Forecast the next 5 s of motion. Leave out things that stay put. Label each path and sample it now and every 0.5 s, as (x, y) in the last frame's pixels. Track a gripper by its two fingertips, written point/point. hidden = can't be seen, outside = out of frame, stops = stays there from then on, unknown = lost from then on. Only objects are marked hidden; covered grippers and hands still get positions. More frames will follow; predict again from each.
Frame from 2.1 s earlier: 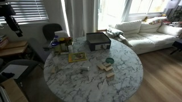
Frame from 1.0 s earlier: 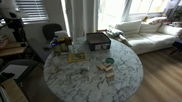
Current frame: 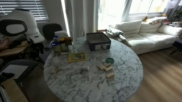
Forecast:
small wooden block: (53, 70) (53, 70) (53, 70) (53, 70) (54, 70) (55, 69) (57, 69) (58, 69) stops
gripper: (39, 61)/(43, 54) (47, 67)/(49, 61) (52, 69)/(53, 63) (53, 72)/(54, 65) (54, 73)/(54, 66) (54, 73)/(54, 67) (57, 69)/(56, 64) (61, 65)/(59, 61) (61, 66)/(58, 62) (61, 67)/(58, 63) (60, 68)/(58, 64)

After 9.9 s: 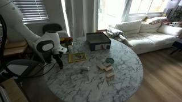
small wooden block: (59, 67) (59, 67) (59, 67) (59, 67) (59, 67) (60, 66) (60, 65) (58, 61) (54, 57) (52, 56) (52, 55)
gripper: (61, 69)/(58, 64) (62, 68)/(58, 64) (62, 68)/(57, 64) (62, 68)/(57, 64) (62, 68)/(57, 64) (62, 68)/(57, 64) (63, 67)/(58, 64) (62, 64)/(57, 61) (56, 59)/(50, 57) (54, 58)/(48, 56) (55, 57)/(49, 55)

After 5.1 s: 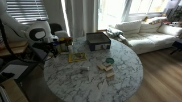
small wooden block: (53, 55) (54, 56) (55, 56) (56, 56) (56, 56) (56, 57) (57, 57) (57, 57) stops
gripper: (55, 57)/(49, 55) (57, 58)/(51, 56) (58, 58)/(52, 57) (58, 58)/(52, 56) (59, 58)/(52, 57) (59, 58)/(53, 57) (59, 58)/(53, 57) (60, 59)/(53, 57) (60, 59)/(53, 57) stops

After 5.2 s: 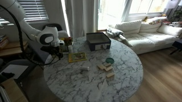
small wooden block: (58, 58) (58, 58) (58, 58) (58, 58) (59, 58) (60, 59) (60, 60) (60, 61) stops
gripper: (60, 60)/(54, 58) (60, 60)/(54, 58) (61, 60)/(54, 58) (60, 60)/(55, 59) (61, 61)/(56, 59) (62, 62)/(57, 59) (63, 63)/(57, 60) (63, 65)/(58, 62) (64, 67)/(58, 63) (64, 67)/(58, 64) (61, 67)/(55, 64)

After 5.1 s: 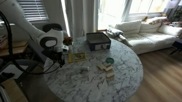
gripper: (61, 67)/(55, 63) (60, 66)/(54, 62) (56, 66)/(50, 63) (57, 56)/(50, 54) (60, 53)/(53, 51) (62, 54)/(55, 52) (65, 58)/(59, 55) (65, 61)/(60, 59) (64, 62)/(61, 60) (64, 62)/(62, 61) (64, 63)/(63, 62)

